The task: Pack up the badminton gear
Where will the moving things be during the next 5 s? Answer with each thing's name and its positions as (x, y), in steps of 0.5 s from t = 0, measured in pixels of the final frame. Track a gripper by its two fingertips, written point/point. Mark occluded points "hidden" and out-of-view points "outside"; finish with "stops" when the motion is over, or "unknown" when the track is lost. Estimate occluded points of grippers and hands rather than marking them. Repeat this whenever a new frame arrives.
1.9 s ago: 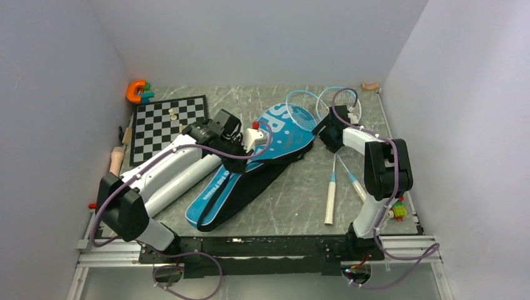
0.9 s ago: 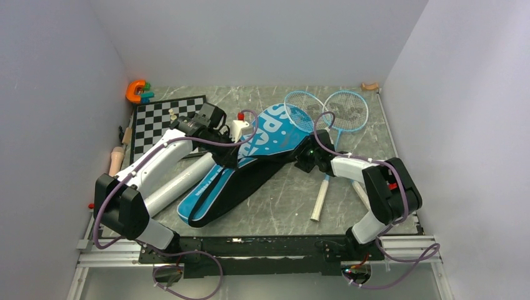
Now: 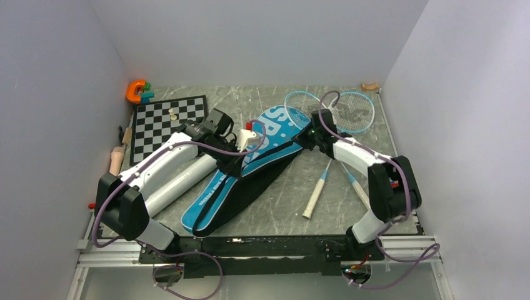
blue and black racket bag: (248, 167) (248, 168) (248, 167) (248, 167) (249, 166) (250, 159) (251, 153) (253, 148) (252, 148) (250, 147) (252, 152)
blue badminton racket: (335, 150) (335, 150) (335, 150) (335, 150) (330, 149) (326, 164) (324, 189) (322, 211) (318, 212) (319, 213) (315, 214)
robot's left gripper: (241, 178)/(241, 178) (242, 178)/(242, 178) (239, 172)/(239, 172) (239, 173)/(239, 173) (240, 171)/(240, 171) (242, 152)/(242, 152) (242, 144)/(242, 144) stops
robot's right gripper: (293, 139)/(293, 139) (284, 134)/(297, 146) (323, 140)/(336, 150) (326, 157)/(336, 164) (326, 161)/(326, 161) (325, 166)/(326, 166) (326, 208)/(327, 208) (325, 227)/(326, 227) (325, 235)/(325, 235) (327, 238)/(328, 238) (328, 243)/(328, 243)

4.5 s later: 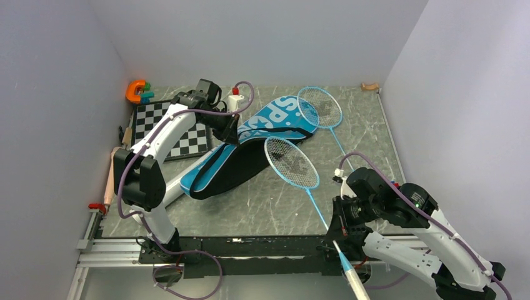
blue and black racket bag: (250, 147) (252, 152) (254, 158) (255, 163) (254, 161) (254, 160) (252, 161) stops
blue badminton racket: (320, 213) (314, 214) (309, 215) (300, 208) (287, 188) (274, 167) (263, 163) stops
robot's left gripper: (240, 145)/(240, 145) (241, 143)/(241, 143) (252, 158)/(252, 158) (248, 172)/(248, 172) (244, 182)/(244, 182) (256, 175)/(256, 175) (254, 180)/(254, 180) (250, 183)/(251, 184) (245, 160)/(252, 174) (264, 162)/(271, 180) (264, 158)/(270, 173)
robot's right gripper: (328, 238)/(328, 238) (328, 243)/(328, 243) (314, 227)/(314, 227) (297, 210)/(297, 210) (282, 181)/(282, 181) (269, 168)/(270, 168) (255, 168)/(261, 172) (263, 162)/(274, 170) (265, 164)/(274, 171) (298, 136)/(311, 149) (322, 135)/(337, 150)

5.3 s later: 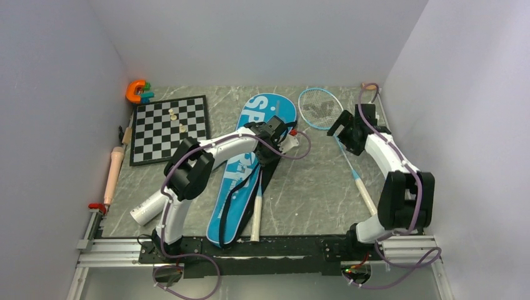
blue badminton racket: (343, 152) (335, 153) (327, 155) (322, 154) (318, 187) (315, 214) (312, 218) (304, 216) (295, 214) (280, 200) (269, 181)
robot's left gripper: (264, 161)/(265, 165) (260, 157)/(260, 157) (256, 150)/(256, 150) (253, 146)/(253, 146) stops
robot's right gripper: (329, 135)/(347, 148) (332, 146)/(350, 155) (330, 153)/(331, 154) (322, 157)/(322, 157) (312, 184)/(312, 184) (314, 216)/(314, 216) (311, 216)/(312, 215) (314, 212)/(315, 212) (298, 211)/(298, 211) (277, 193)/(277, 193) (263, 176)/(263, 176)

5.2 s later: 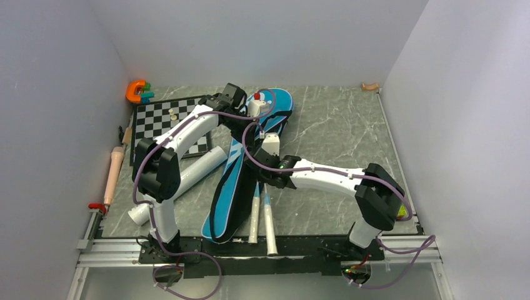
blue and black racket bag: (247, 163) (247, 166) (248, 167) (248, 167) (250, 169) (258, 172) (266, 174) (268, 175) (270, 176) (274, 174) (276, 173)
blue badminton racket: (260, 162) (258, 164) (258, 165) (258, 165) (261, 168) (267, 172) (273, 176) stops
robot's left gripper: (255, 147)/(255, 147) (255, 148)/(255, 148) (255, 149)/(255, 149) (256, 149)/(256, 149) (256, 149)/(256, 149) (262, 154)/(267, 161) (275, 170)/(278, 180) (273, 173)/(279, 187) (274, 171)/(283, 188) (274, 175)/(277, 181) (274, 176)/(274, 176)
robot's right gripper: (264, 172)/(264, 172) (256, 165)/(258, 165) (260, 159)/(271, 161) (270, 157)/(282, 162) (267, 162)/(267, 162) (272, 157)/(273, 157) (280, 160)/(280, 160) (281, 158)/(281, 158) (278, 158)/(279, 158) (279, 157)/(279, 158) (286, 152)/(290, 155)

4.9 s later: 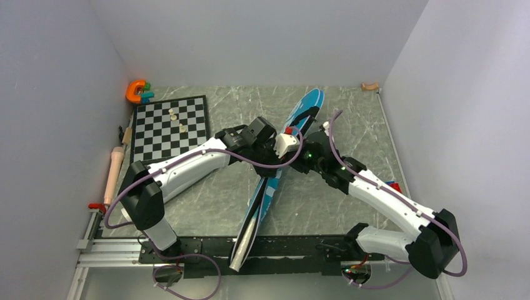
blue and black racket bag: (277, 172) (274, 173) (270, 174) (266, 175) (262, 176) stops
blue badminton racket: (274, 175) (272, 174) (269, 174) (265, 174) (262, 174) stops
blue badminton racket: (275, 177) (273, 176) (270, 175) (266, 175) (263, 175) stops
robot's left gripper: (275, 176)/(275, 176) (268, 175)/(268, 175) (267, 174)/(267, 174) (260, 173)/(260, 173) stops
robot's right gripper: (283, 156)/(284, 157) (320, 120)/(328, 130) (319, 121)/(325, 128) (319, 128)/(322, 134) (316, 131)/(318, 135) (316, 134)/(317, 137) (317, 137)/(317, 137) (313, 139)/(313, 140) (309, 144)/(312, 150) (314, 138)/(316, 144) (314, 136)/(315, 139)

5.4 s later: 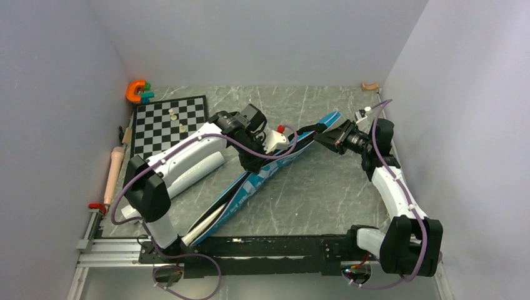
blue and black racket bag: (262, 175) (261, 175) (260, 175) (260, 170) (265, 156) (267, 157) (267, 157) (267, 157) (278, 154) (281, 153) (276, 154)
blue badminton racket: (261, 172) (260, 173) (259, 174) (260, 168) (264, 156) (267, 157) (266, 157) (267, 157) (280, 155) (284, 155) (278, 155)
blue badminton racket: (262, 173) (261, 174) (260, 174) (260, 169) (265, 156) (267, 158) (267, 158) (268, 158) (281, 156) (285, 156) (279, 156)
robot's left gripper: (259, 173)/(259, 173) (259, 173)/(259, 173) (257, 174)/(257, 174) (257, 172)/(257, 172) (265, 153)/(265, 153) (267, 150)/(267, 150) (267, 150)/(267, 150) (267, 150)/(267, 150) (264, 141)/(270, 147) (244, 122)/(251, 133) (232, 113)/(234, 136)
robot's right gripper: (315, 136)/(315, 137) (314, 137)/(315, 137) (290, 151)/(290, 151) (270, 160)/(270, 160) (278, 151)/(287, 157) (246, 163)/(267, 164) (235, 168)/(259, 166) (254, 171)/(256, 170) (274, 168)/(274, 167) (292, 163)/(293, 162) (284, 171)/(284, 171)

